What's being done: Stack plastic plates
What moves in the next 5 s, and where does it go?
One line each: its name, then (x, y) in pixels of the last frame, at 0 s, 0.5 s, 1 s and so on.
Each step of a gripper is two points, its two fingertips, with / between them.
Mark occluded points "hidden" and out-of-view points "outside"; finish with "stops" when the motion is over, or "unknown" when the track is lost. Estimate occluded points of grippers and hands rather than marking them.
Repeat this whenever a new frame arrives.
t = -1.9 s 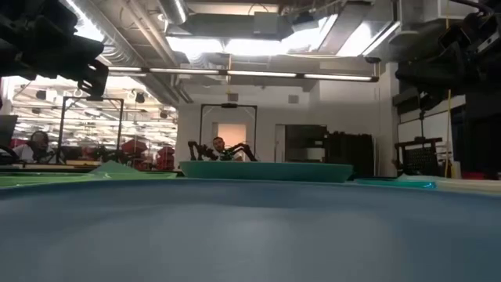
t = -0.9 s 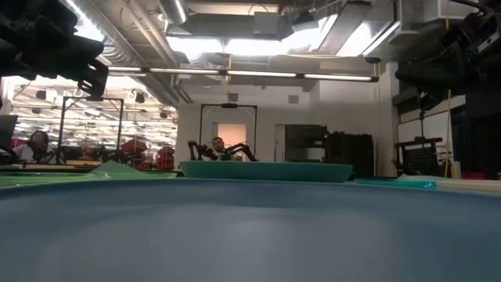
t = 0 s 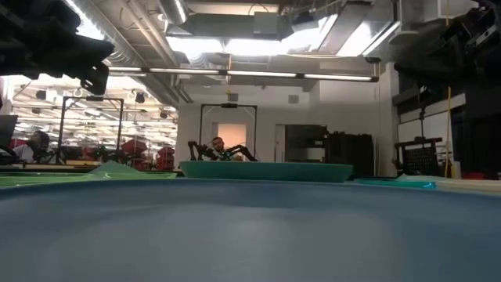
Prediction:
large blue plate: (250, 243) (250, 243) (250, 243) (250, 243) (250, 243) (250, 243) (250, 243) (250, 194) (242, 185) (227, 210) (228, 160)
robot's left gripper: (113, 48)/(113, 47) (125, 23)/(125, 22) (134, 44)/(134, 43) (135, 45)/(134, 44) (135, 45)/(134, 45) (135, 50)/(135, 49) (136, 51)/(136, 50) (137, 53)/(137, 53) stops
robot's right gripper: (400, 63)/(399, 65) (386, 79)/(385, 81) (358, 84)/(357, 86) (350, 86)/(349, 89) (373, 137)/(374, 153) (359, 175)/(365, 202) (352, 196)/(356, 205) (356, 205)/(356, 206) (357, 201)/(357, 201) (348, 153)/(348, 153) (322, 113)/(322, 113)

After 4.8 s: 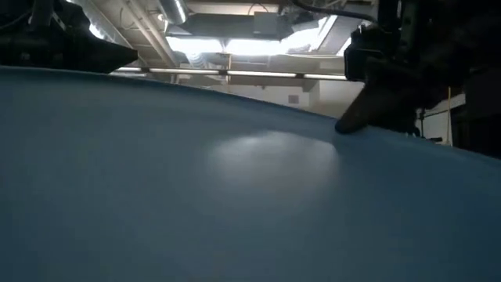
large blue plate: (223, 192) (235, 112) (253, 122) (265, 147) (270, 160) (272, 164) (274, 164) (277, 154) (311, 110) (415, 89) (478, 168)
robot's right gripper: (334, 127)/(334, 128) (307, 104)/(307, 104) (307, 116)/(307, 116) (311, 141)/(311, 141) (316, 149)/(316, 149) (317, 158)/(321, 161) (318, 160)/(322, 164) (316, 149)/(316, 150) (311, 92)/(311, 92) (403, 72)/(403, 72) (490, 144)/(490, 144)

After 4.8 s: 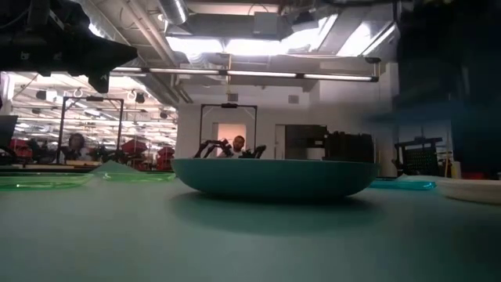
large blue plate: (497, 137) (450, 215) (431, 215) (411, 215) (403, 215) (403, 215) (403, 215) (405, 216) (418, 217) (434, 219) (434, 219)
deep teal plate: (275, 178) (265, 178) (252, 177) (239, 176) (234, 175) (234, 175) (232, 175) (232, 176) (230, 173) (271, 162) (382, 147)
robot's right gripper: (481, 109)/(481, 109) (431, 170)/(431, 170) (383, 169)/(384, 169) (361, 163)/(368, 170) (315, 144)/(324, 152) (291, 146)/(301, 153) (285, 160)/(295, 163) (286, 173)/(295, 176) (286, 174)/(286, 175) (278, 124)/(278, 124) (341, 111)/(341, 111)

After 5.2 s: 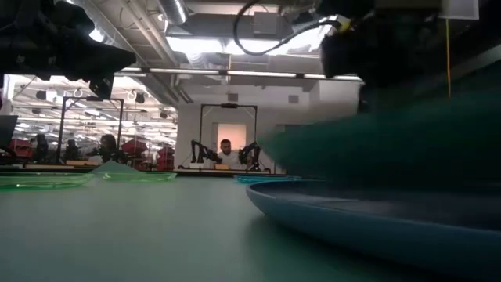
large blue plate: (434, 219) (434, 219) (434, 219) (434, 219) (427, 219) (363, 212) (257, 200) (229, 197) stops
deep teal plate: (427, 141) (421, 174) (431, 181) (434, 179) (427, 179) (366, 177) (266, 172) (237, 171) stops
robot's left gripper: (135, 58)/(135, 57) (133, 46)/(133, 45) (132, 44)/(131, 43) (131, 48)/(131, 47) (131, 45)/(131, 44) (131, 45)/(131, 44) (131, 44)/(131, 44) (133, 42)/(132, 41) (137, 47)/(136, 46) stops
robot's right gripper: (384, 134)/(384, 134) (372, 158)/(372, 158) (415, 128)/(412, 139) outside outside outside (397, 196)/(400, 196) (417, 162)/(416, 158) (471, 154)/(472, 150) (491, 191)/(499, 187) (499, 208)/outside

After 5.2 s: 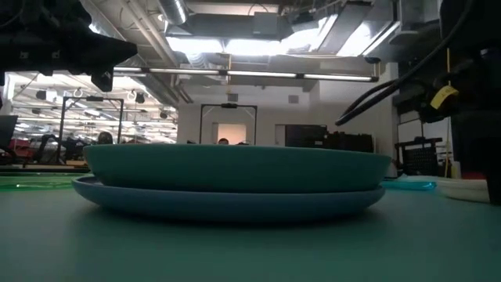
small cream plate: (485, 190) (463, 187) (413, 147) (350, 133) (284, 127) (245, 124) hidden hidden hidden hidden hidden
robot's left gripper: (137, 48)/(136, 48) (137, 51)/(136, 51) (137, 51)/(136, 51) (136, 51)/(136, 50) (136, 49)/(135, 49) (135, 49)/(134, 48) (138, 51)/(136, 48) (142, 33)/(132, 20) (119, 69)/(108, 52) outside outside
robot's right gripper: (499, 209)/outside (488, 201)/(488, 201) (422, 138)/(422, 138) (339, 72)/(339, 72) (287, 117)/(287, 117) (286, 134)/(284, 134) (319, 104)/(303, 111) (374, 43)/(357, 57) (386, 73)/(376, 85) (387, 72)/(376, 83) (392, 73)/(378, 83)

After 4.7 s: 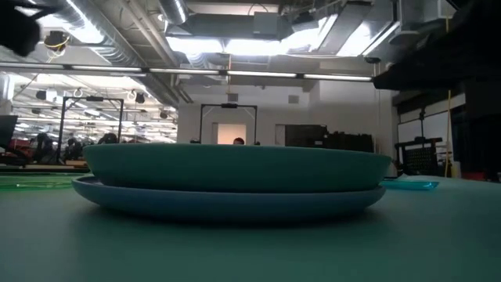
deep teal plate: (237, 171) (237, 171) (237, 171) (237, 171) (237, 171) (237, 171) (237, 171) (230, 171) (224, 170) (217, 170) (217, 170)
small dark olive plate: hidden hidden hidden hidden hidden (45, 46) (171, 73) hidden hidden hidden hidden
robot's left gripper: outside outside outside outside outside outside (148, 106)/(149, 103) (186, 141)/(188, 139) (173, 155)/(174, 154) (168, 134)/(172, 125) (93, 93)/(86, 85)
robot's right gripper: (389, 73)/(376, 82) (392, 74)/(379, 84) (389, 95)/(376, 100) (387, 103)/(375, 107) stops

